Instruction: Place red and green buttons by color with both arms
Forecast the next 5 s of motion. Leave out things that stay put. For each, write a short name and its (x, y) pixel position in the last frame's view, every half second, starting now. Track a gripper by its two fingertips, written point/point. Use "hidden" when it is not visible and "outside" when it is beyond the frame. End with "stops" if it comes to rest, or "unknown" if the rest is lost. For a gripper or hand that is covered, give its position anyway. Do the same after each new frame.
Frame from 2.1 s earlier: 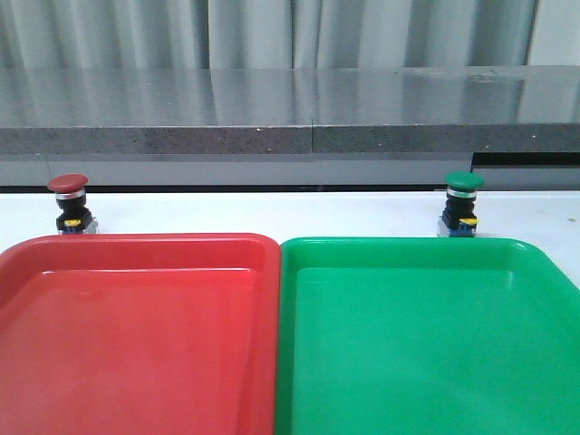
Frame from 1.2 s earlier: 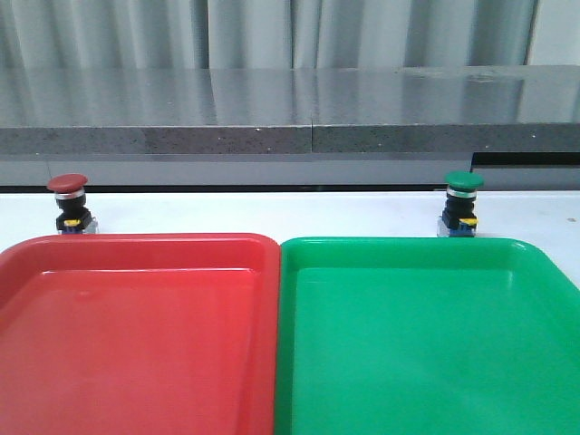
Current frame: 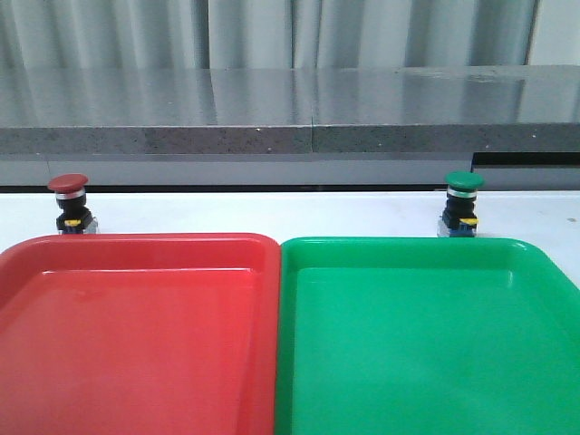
red push button: (72, 206) (72, 206) (72, 206) (72, 206) (71, 200) (63, 171) (60, 153) (80, 174) (106, 222) (108, 257) (119, 268)
robot's left gripper: outside outside/(1, 103) (35, 154)/(99, 144) (82, 190)/(138, 183) (94, 232)/(145, 226) (106, 230)/(132, 227) (95, 150)/(123, 144) (132, 204)/(163, 198) (147, 253)/(178, 246) (149, 279)/(180, 274) (156, 286)/(205, 279)

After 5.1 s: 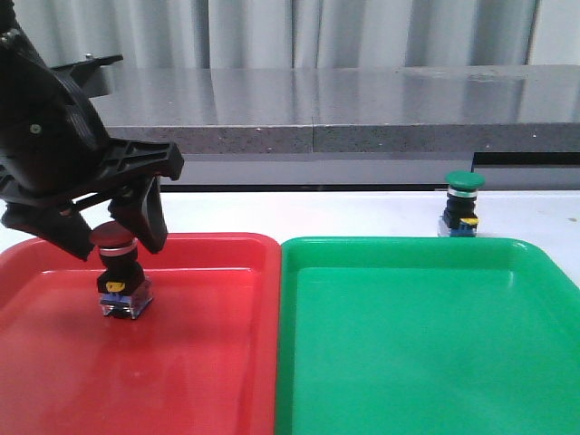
robot's left gripper: (157, 287)/(209, 280) (159, 262)/(212, 254) (123, 136)/(174, 124) (23, 99)/(79, 79) outside outside outside outside outside stops

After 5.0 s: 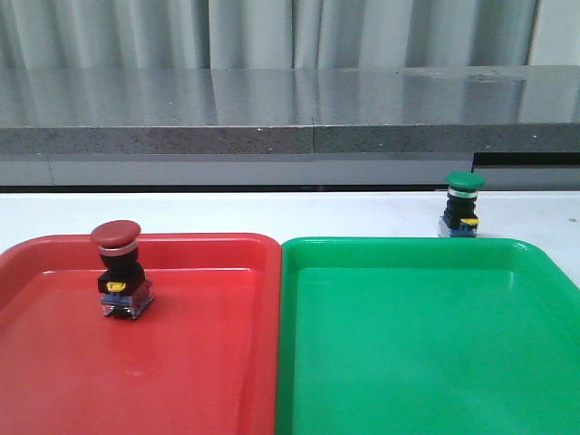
green push button: (461, 206) (461, 206) (461, 206) (461, 206) (461, 206) (461, 206) (461, 206) (461, 206) (462, 205) (463, 204) (465, 182)
robot's right gripper: outside outside outside outside outside outside (547, 52)/outside (455, 112)/(510, 120) (438, 177)/(489, 181) (445, 188)/(477, 191) (447, 162)/(479, 165)

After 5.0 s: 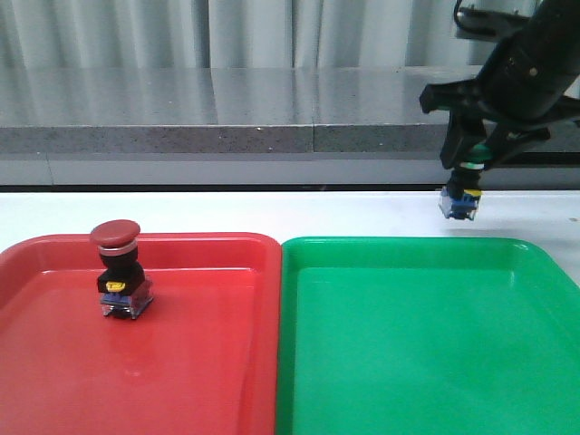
green push button: (465, 182) (467, 140) (460, 189) (453, 239) (449, 259) stops
robot's right gripper: (447, 162)/(479, 165) (444, 119)/(480, 124) (429, 203)/(466, 207) (432, 235)/(470, 240) (423, 240)/(476, 249) (426, 162)/(482, 174) outside outside stops

